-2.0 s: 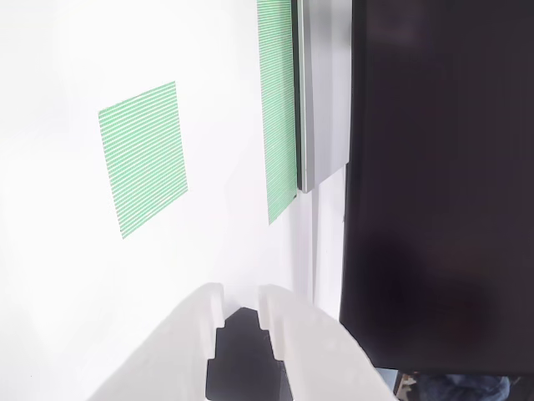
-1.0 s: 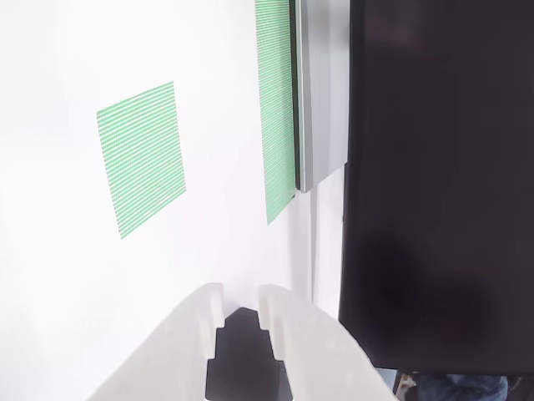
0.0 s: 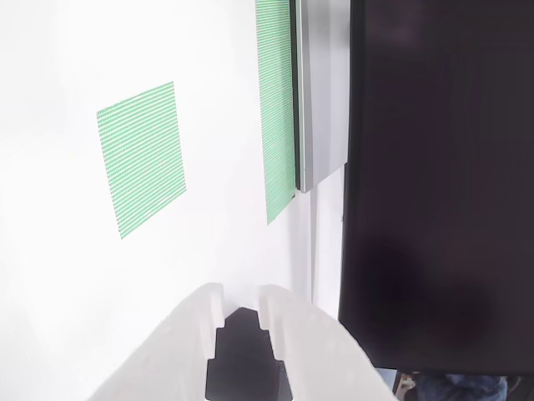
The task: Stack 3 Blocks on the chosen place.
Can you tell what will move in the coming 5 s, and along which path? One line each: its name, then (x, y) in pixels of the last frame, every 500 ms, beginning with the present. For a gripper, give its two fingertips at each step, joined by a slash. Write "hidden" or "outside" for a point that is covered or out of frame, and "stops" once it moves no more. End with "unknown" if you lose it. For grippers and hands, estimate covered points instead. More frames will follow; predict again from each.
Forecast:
smooth black cube: (249, 361) (249, 361) (249, 361) (247, 367) (244, 374) (241, 382) (247, 378) (88, 312) (179, 116) (328, 97) (366, 113)
smooth black cube: hidden hidden hidden hidden hidden hidden hidden hidden hidden (82, 73) (75, 63)
white two-finger gripper: (219, 284)/(262, 286) (219, 284)/(262, 286) (219, 284)/(262, 286) (219, 284)/(262, 286) (219, 284)/(262, 286) (219, 284)/(262, 286) (219, 284)/(261, 286) (219, 283)/(259, 285) (219, 283)/(259, 284) (218, 282)/(281, 281) (218, 282)/(361, 278)

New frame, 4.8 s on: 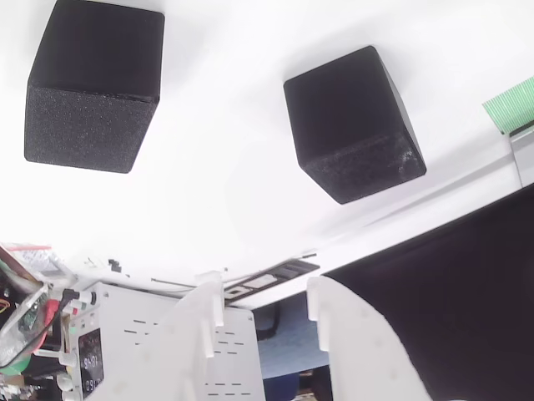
smooth black cube: (354, 124) (385, 97) (323, 155) (488, 196) (407, 171) (365, 235) (332, 245) (326, 245) stops
smooth black cube: (94, 85) (46, 29) (0, 4) (79, 4) (0, 0) (0, 0) hidden hidden hidden hidden hidden
white two-finger gripper: (218, 282)/(312, 278) (219, 282)/(436, 278) (219, 282)/(456, 282) (219, 282)/(482, 285) (219, 282)/(510, 291) (219, 283)/(510, 291) (217, 283)/(460, 283) (216, 282)/(447, 281) stops

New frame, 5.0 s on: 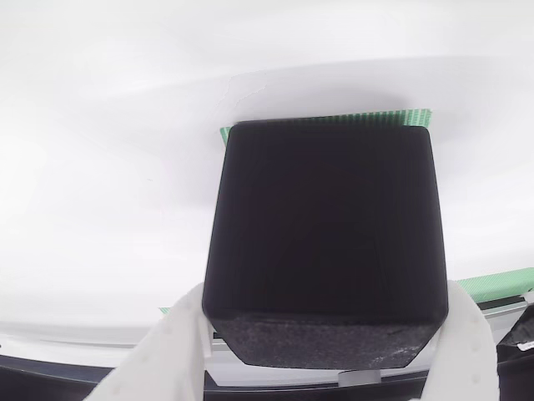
smooth black cube: (326, 246) (329, 233) (330, 155) (385, 33) hidden hidden hidden hidden hidden hidden (409, 18)
smooth black cube: hidden hidden hidden (4, 233) (230, 194) (316, 207) (346, 240) (373, 273) (335, 273) (325, 271) (325, 271)
black cube with seam: hidden hidden hidden hidden (58, 38) (52, 11) (33, 3) (13, 0) (2, 0) (0, 0) hidden
white two-finger gripper: (216, 282)/(447, 281) (218, 282)/(451, 279) (219, 282)/(477, 285) (219, 282)/(477, 283) (219, 282)/(476, 283) (219, 282)/(490, 286) (219, 281)/(498, 287) (219, 281)/(502, 287) (216, 280)/(459, 281) (215, 280)/(447, 280) (215, 280)/(446, 280)

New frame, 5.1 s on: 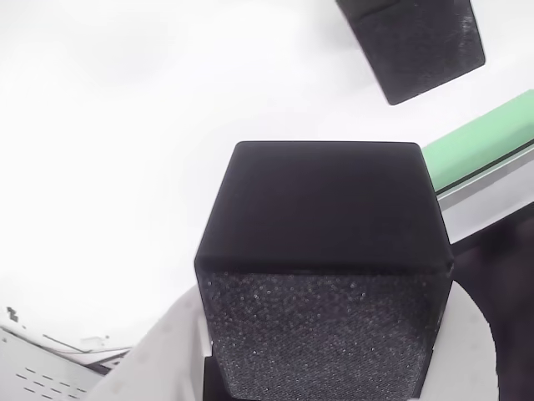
smooth black cube: (409, 18) (338, 129) (328, 138) (319, 141) (309, 145) (321, 110) hidden hidden hidden hidden hidden
smooth black cube: (325, 271) (325, 271) (325, 271) (332, 262) (339, 254) (363, 197) hidden hidden hidden hidden hidden
black cube with seam: hidden hidden hidden hidden hidden hidden (204, 104) (287, 161) (340, 237) (328, 262) (323, 259)
white two-finger gripper: (215, 280)/(446, 280) (215, 280)/(446, 280) (215, 280)/(446, 280) (217, 281)/(457, 281) (218, 281)/(467, 282) (219, 282)/(471, 282) (219, 282)/(472, 282) (219, 283)/(472, 283) (219, 284)/(472, 284) (217, 283)/(450, 282) (216, 283)/(446, 282)

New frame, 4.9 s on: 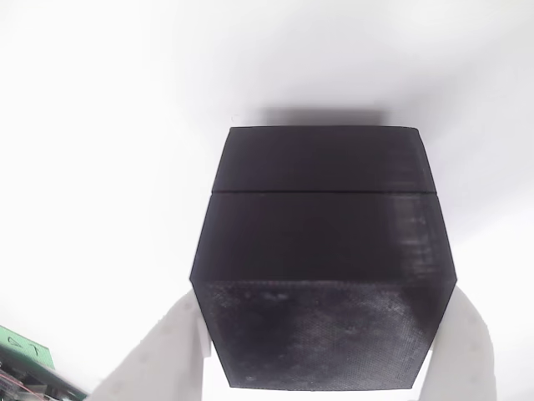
smooth black cube: hidden hidden hidden (255, 38) (255, 58) (262, 58) (269, 57) (269, 52) hidden hidden (21, 96)
smooth black cube: hidden hidden hidden (284, 96) (281, 117) (290, 117) (297, 117) (297, 112) hidden (25, 4) (83, 119)
black cube with seam: (323, 259) (323, 258) (323, 258) (323, 258) (323, 258) (324, 258) (327, 252) (337, 216) (309, 68) (167, 47) (189, 155)
white two-finger gripper: (216, 283)/(446, 282) (216, 283)/(446, 282) (216, 283)/(446, 282) (216, 283)/(446, 282) (216, 283)/(446, 282) (217, 283)/(448, 282) (217, 283)/(457, 282) (219, 282)/(486, 285) (220, 282)/(389, 277) (220, 282)/(281, 282) (220, 282)/(259, 284)

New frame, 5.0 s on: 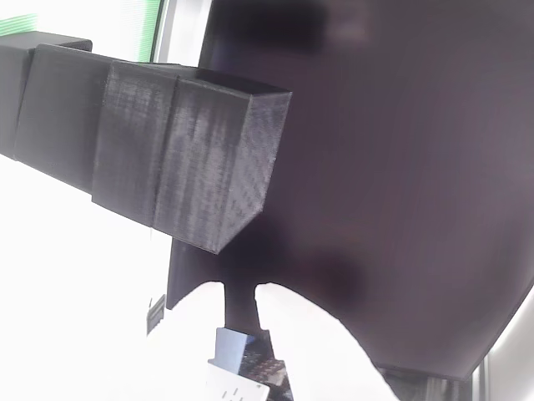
smooth black cube: (21, 96) (100, 139) (165, 159) (195, 168) (216, 174) (237, 180) stops
smooth black cube: (83, 119) (178, 163) (263, 185) (298, 197) (321, 205) (345, 214) stops
black cube with seam: (189, 155) (315, 192) (411, 213) (449, 226) (473, 236) (496, 246) stops

